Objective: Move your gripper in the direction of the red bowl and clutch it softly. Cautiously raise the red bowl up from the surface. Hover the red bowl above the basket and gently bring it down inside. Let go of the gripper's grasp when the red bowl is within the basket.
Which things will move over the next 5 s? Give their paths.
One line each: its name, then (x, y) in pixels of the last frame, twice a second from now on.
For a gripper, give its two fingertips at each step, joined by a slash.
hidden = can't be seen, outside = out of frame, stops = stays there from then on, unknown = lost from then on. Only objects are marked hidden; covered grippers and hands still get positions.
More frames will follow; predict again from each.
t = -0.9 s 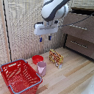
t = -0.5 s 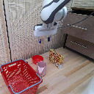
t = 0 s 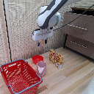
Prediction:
red bowl: (38, 60) (38, 60) (38, 60) (38, 60) (38, 60) (37, 60) (37, 59) (37, 53) (38, 45) (38, 37) (32, 33)
gripper: (46, 43)/(39, 45) (45, 47)/(39, 49) (44, 52)/(38, 54) (44, 55)/(39, 58) (45, 58)/(39, 61) (43, 59)/(40, 60) (41, 59)/(41, 59) (41, 53)/(41, 53) (43, 43)/(42, 43) (42, 36)/(42, 36) (37, 32)/(37, 32)

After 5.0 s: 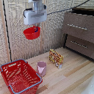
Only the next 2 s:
red bowl: (32, 33) (22, 39) (18, 61) (18, 75) (19, 83)
gripper: (37, 32)/(37, 32) (28, 37)/(28, 37) (24, 57)/(24, 57) (26, 66)/(25, 67) (29, 60)/(22, 63)

